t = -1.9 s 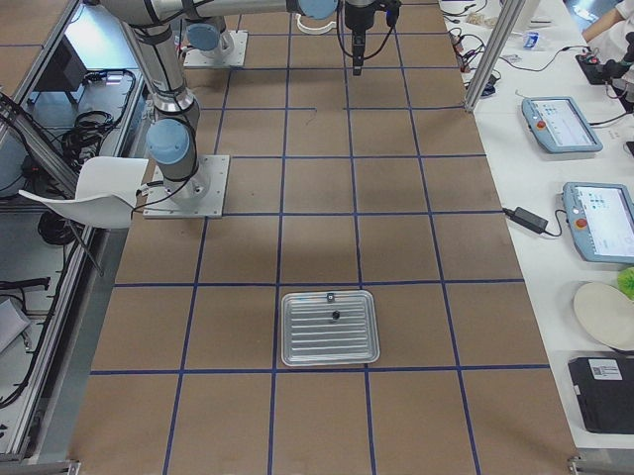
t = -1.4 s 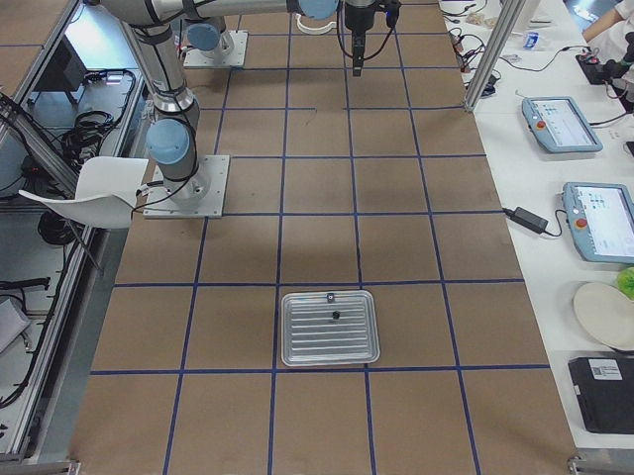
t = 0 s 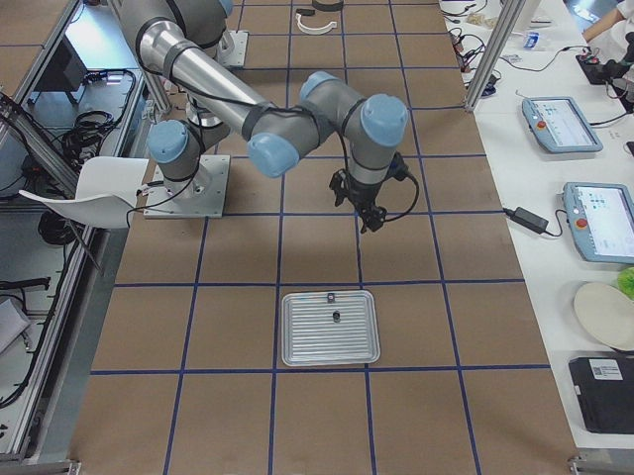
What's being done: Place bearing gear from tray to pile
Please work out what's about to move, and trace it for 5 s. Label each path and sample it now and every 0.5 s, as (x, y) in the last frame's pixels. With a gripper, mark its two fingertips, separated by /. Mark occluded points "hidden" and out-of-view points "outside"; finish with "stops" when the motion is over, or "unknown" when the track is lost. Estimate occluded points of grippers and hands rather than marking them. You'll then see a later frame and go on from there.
small black bearing gear: (336, 315) (336, 315) (336, 315) (336, 315) hidden hidden hidden hidden hidden hidden (359, 101)
robot's left gripper: outside outside outside outside outside outside stops
robot's right gripper: (340, 206)/(364, 231) (335, 285)/(367, 301) (332, 302)/(362, 315) (327, 307)/(354, 319) (323, 312)/(348, 323) (321, 311)/(341, 320) (326, 313)/(334, 316) (332, 308)/(339, 312) (362, 249)/(369, 252) (379, 150)/(385, 154) (357, 98)/(360, 102)

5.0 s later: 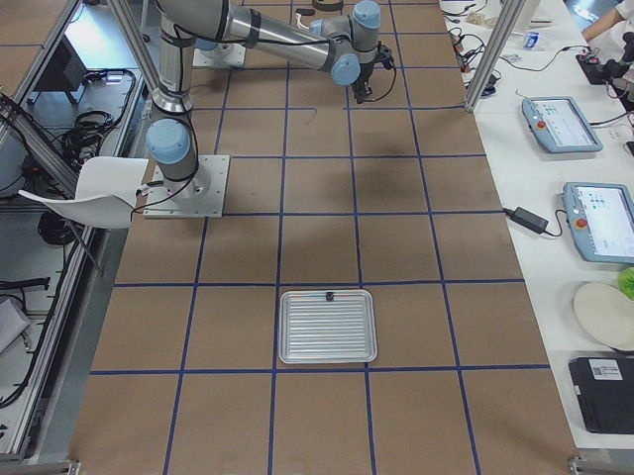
small black bearing gear: (359, 101) (351, 101) (344, 102) (341, 102) (341, 102) (341, 102) (341, 102) (341, 102) (341, 102) (341, 102) hidden
robot's left gripper: outside/(321, 0) outside outside (325, 2)/(325, 15) (334, 35)/(331, 48) (338, 63)/(335, 77) (343, 80)/(339, 94) (343, 89)/(340, 102) (343, 92)/(340, 104) (342, 97)/(341, 101) (349, 79)/(348, 83)
robot's right gripper: (357, 98)/(360, 102) (340, 97)/(342, 101) (342, 86)/(348, 100) (351, 74)/(359, 91) (344, 84)/(355, 102) (344, 150)/(361, 172) (330, 248)/(353, 272) (321, 286)/(349, 299) (323, 297)/(350, 306) (320, 294)/(344, 303) (319, 296)/(341, 304)

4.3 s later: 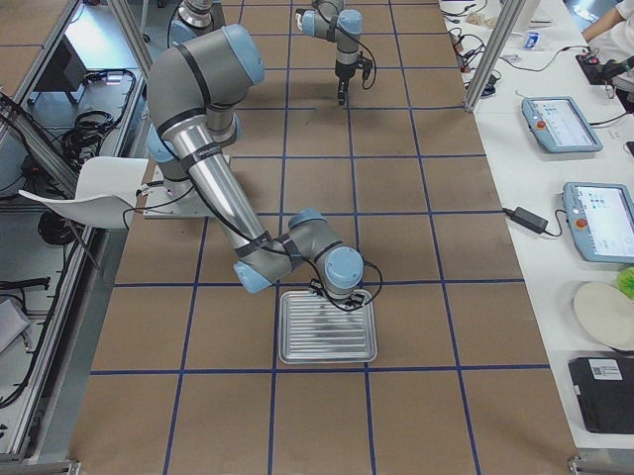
robot's left gripper: (342, 95)/(340, 103) (345, 92)/(344, 95) (359, 44)/(358, 48) outside/(363, 1) outside outside/(337, 2) (331, 7)/(330, 10) (327, 9)/(327, 12) (323, 14)/(322, 16) (323, 13)/(322, 17) (328, 1)/(326, 11)
robot's right gripper: (322, 296)/(347, 305) (319, 295)/(342, 304) (322, 298)/(338, 304) (323, 299)/(337, 304) (324, 298)/(336, 303) (325, 298)/(334, 302) (327, 298)/(334, 300) (332, 288)/(340, 291) (335, 230)/(341, 234) (340, 165)/(345, 169) (346, 112)/(349, 117)

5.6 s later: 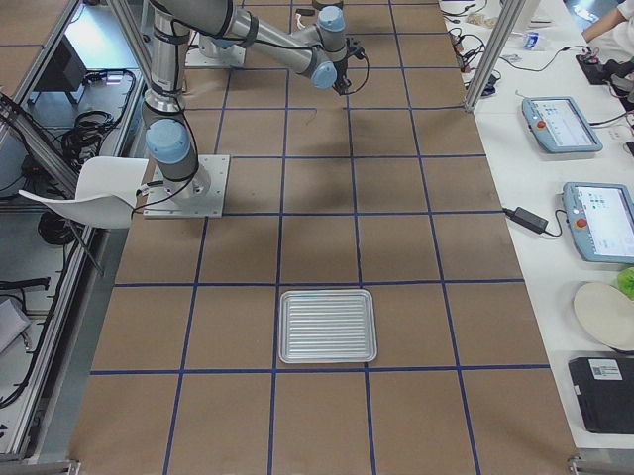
small black bearing gear: hidden (337, 98) (337, 98) (337, 98) (337, 98) (337, 98) (337, 98) (337, 98) (337, 98) (342, 89) (346, 82)
robot's left gripper: outside outside (360, 5)/(360, 18) (360, 35)/(360, 49) (355, 66)/(356, 80) (346, 83)/(347, 96) (341, 87)/(341, 100) (340, 90)/(340, 100) (339, 91)/(340, 99) (342, 92)/(342, 95) (354, 64)/(354, 66)
robot's right gripper: (338, 90)/(341, 93) (336, 87)/(342, 94) (340, 76)/(351, 91) (340, 69)/(350, 83) (345, 53)/(353, 71) (346, 50)/(350, 70) stops

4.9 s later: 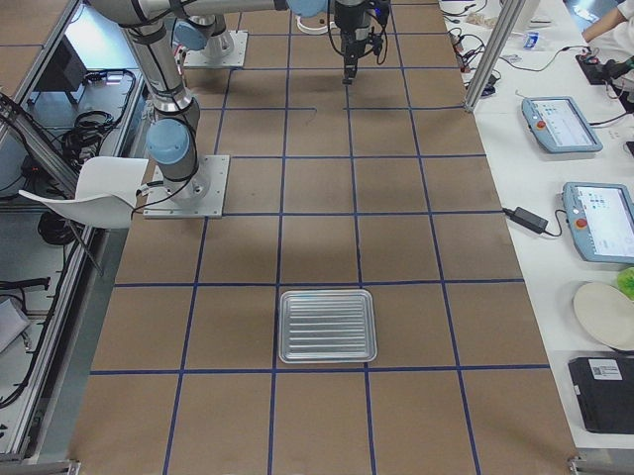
robot's left gripper: (349, 77)/(349, 79) (363, 25)/(363, 27) outside outside outside (334, 4)/(334, 6) (330, 9)/(329, 11) (328, 10)/(327, 11) (327, 11)/(326, 13) (325, 12)/(323, 15) (327, 6)/(325, 12)

